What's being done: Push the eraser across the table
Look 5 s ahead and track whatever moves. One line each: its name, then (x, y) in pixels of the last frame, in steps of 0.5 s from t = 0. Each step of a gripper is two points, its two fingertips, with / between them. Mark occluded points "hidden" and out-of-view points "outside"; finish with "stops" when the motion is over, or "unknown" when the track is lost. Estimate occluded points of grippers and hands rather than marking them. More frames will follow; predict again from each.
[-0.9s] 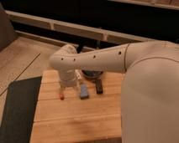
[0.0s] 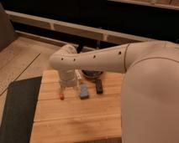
robot's right gripper: (62, 94)/(80, 92) (62, 94)/(80, 92) (62, 92)/(79, 90) (63, 80)/(80, 76) (66, 81)/(83, 77) (79, 80)/(95, 80) (82, 81)/(97, 82) (87, 78)/(102, 78) (90, 82)/(104, 82) (94, 85)/(107, 86) (92, 86)/(105, 87)

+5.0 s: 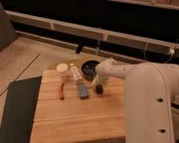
black rectangular eraser: (99, 87) (99, 87) (104, 86) (104, 86) (105, 82) hidden (113, 70) (110, 65) (107, 60) (104, 54) (104, 54)
robot's right gripper: (92, 86)/(105, 87) (96, 88)/(102, 88) (104, 87)/(105, 87) (104, 87)/(105, 87) (108, 86)/(109, 86) (114, 82)/(115, 82) (117, 77)/(118, 77) (110, 68)/(111, 68) (102, 55)/(104, 54) (98, 55)/(108, 52) (97, 55)/(110, 52)

